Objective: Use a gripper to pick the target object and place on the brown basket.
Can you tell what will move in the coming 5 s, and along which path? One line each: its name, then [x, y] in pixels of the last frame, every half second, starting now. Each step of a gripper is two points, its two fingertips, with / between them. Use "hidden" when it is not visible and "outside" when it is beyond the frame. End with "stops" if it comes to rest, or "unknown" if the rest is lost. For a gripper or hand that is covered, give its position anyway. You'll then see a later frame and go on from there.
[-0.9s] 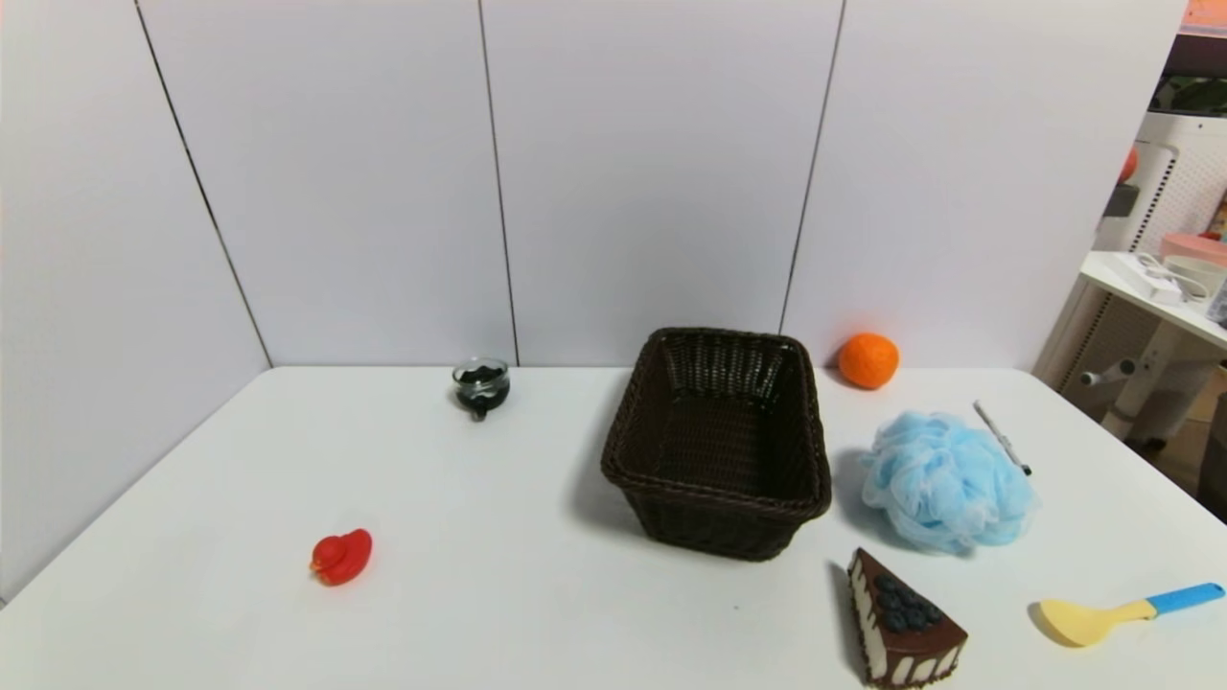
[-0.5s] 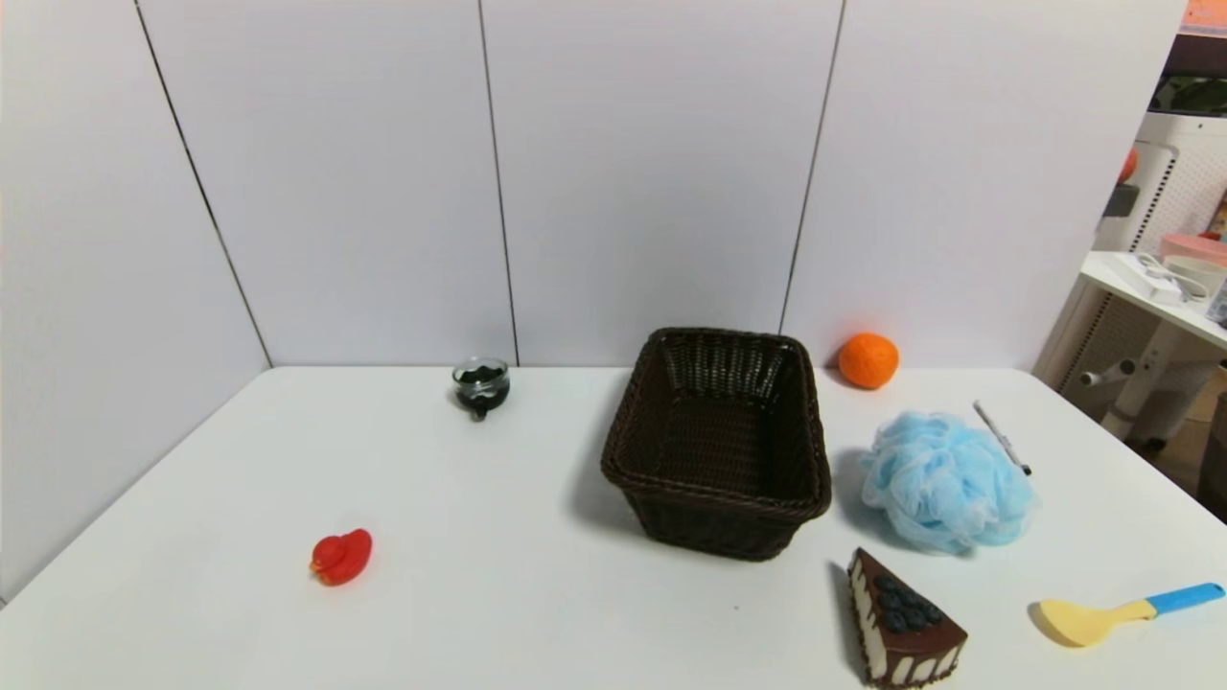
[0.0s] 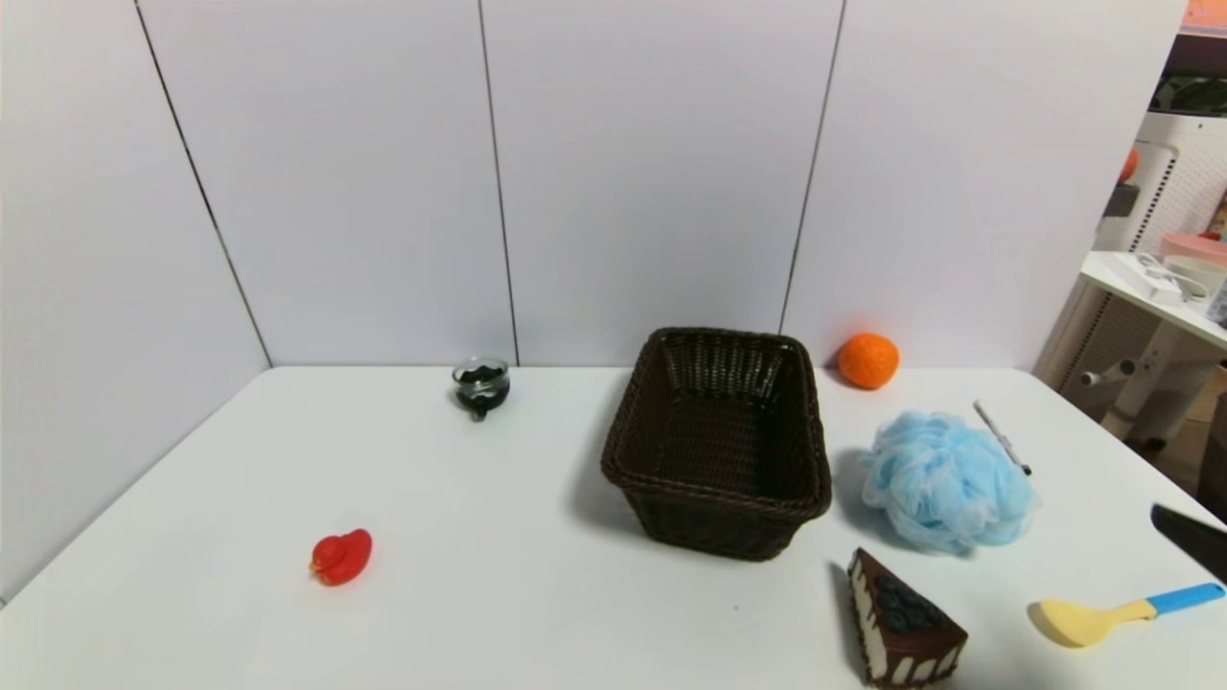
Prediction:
blue bath pouf: [947, 483] [947, 483] [947, 483] [947, 483] [948, 484] [949, 485] [943, 431] [927, 353] [824, 312] [760, 353] [726, 401]
robot's right gripper: [1142, 516]/outside [985, 363]/[1081, 330] [921, 390]/[1001, 363] [908, 444]/[984, 418] [914, 459]/[990, 437] [896, 484]/[962, 465] [909, 480]/[936, 473] [885, 335]/[903, 330] [791, 297]/[808, 292] [755, 311]/[802, 297] [811, 343]/[876, 320]

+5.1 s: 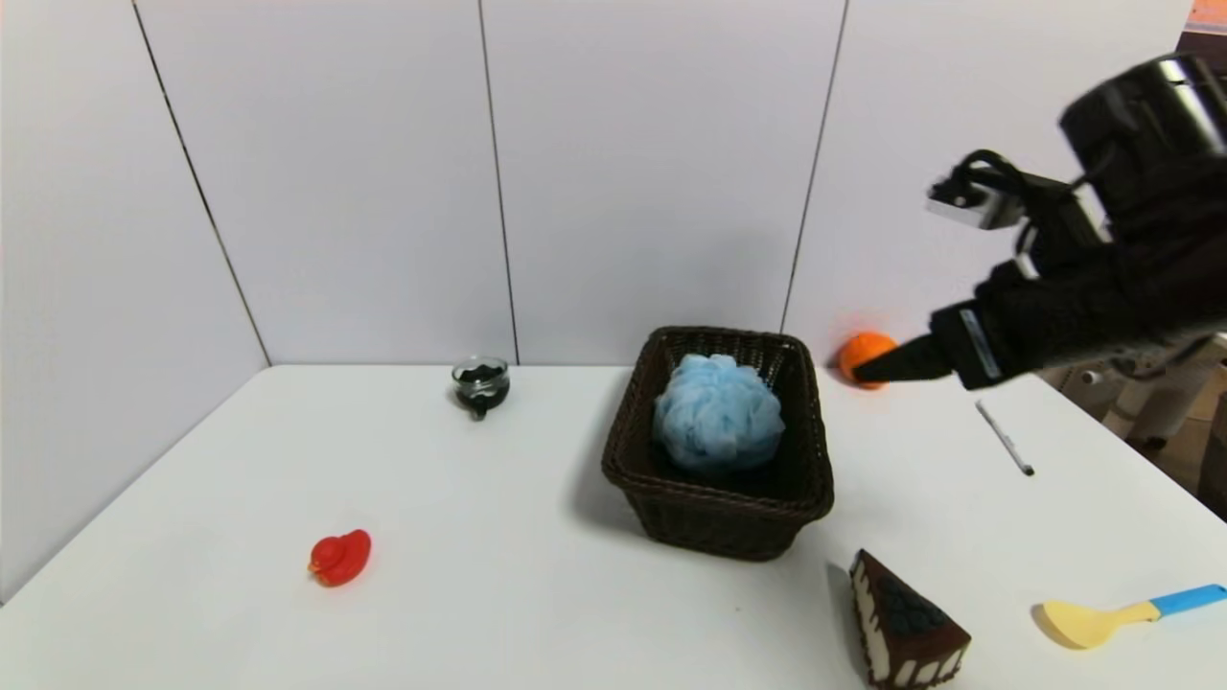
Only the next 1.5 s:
robot's right gripper: [865, 380]/[936, 353] outside/[1223, 632] outside outside

